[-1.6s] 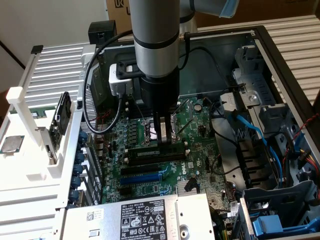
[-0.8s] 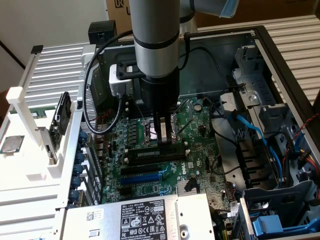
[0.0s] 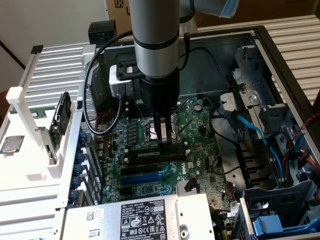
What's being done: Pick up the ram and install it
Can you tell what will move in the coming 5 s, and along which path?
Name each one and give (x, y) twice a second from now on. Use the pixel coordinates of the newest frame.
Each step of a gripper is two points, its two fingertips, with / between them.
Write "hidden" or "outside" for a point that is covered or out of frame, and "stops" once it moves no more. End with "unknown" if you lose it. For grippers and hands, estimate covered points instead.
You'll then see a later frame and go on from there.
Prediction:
black robot gripper: (166, 153)/(165, 150) (166, 153)/(165, 150) (166, 153)/(165, 150) (166, 153)/(165, 150) (165, 151)/(165, 148) (165, 150)/(165, 147) (165, 149)/(165, 146) (165, 148)/(165, 145) stops

